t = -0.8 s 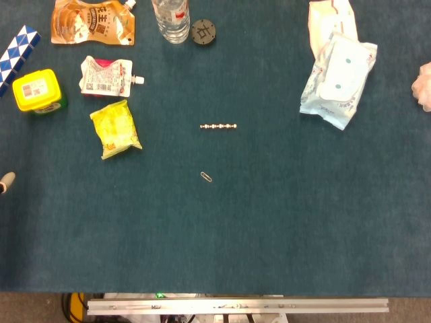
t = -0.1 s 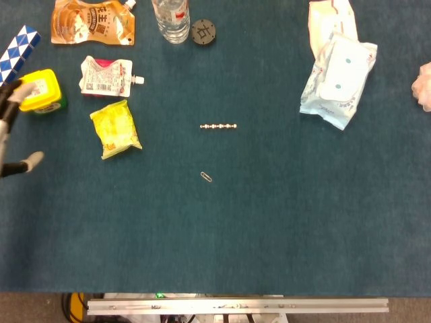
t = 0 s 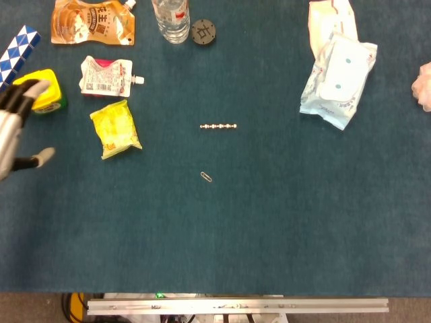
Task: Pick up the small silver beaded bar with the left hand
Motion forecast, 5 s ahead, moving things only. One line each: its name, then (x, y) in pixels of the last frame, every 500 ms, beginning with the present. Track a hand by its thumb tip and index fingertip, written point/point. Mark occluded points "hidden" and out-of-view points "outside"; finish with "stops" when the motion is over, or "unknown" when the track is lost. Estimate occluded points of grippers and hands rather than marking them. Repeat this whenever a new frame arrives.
small silver beaded bar: (218, 126) (218, 126) (218, 126) (218, 126) (218, 126) (218, 126) (218, 125) (218, 124) (217, 125) (212, 127) (205, 129)
left robot hand: (51, 151)/(46, 83) (131, 138)/(146, 88) (161, 136)/(172, 100) (185, 133)/(191, 108) (199, 132)/(202, 112) (208, 133)/(211, 116) (211, 131)/(212, 119) (210, 129)/(210, 120) (209, 129)/(209, 120) (204, 129)/(205, 120) (197, 131)/(199, 121)

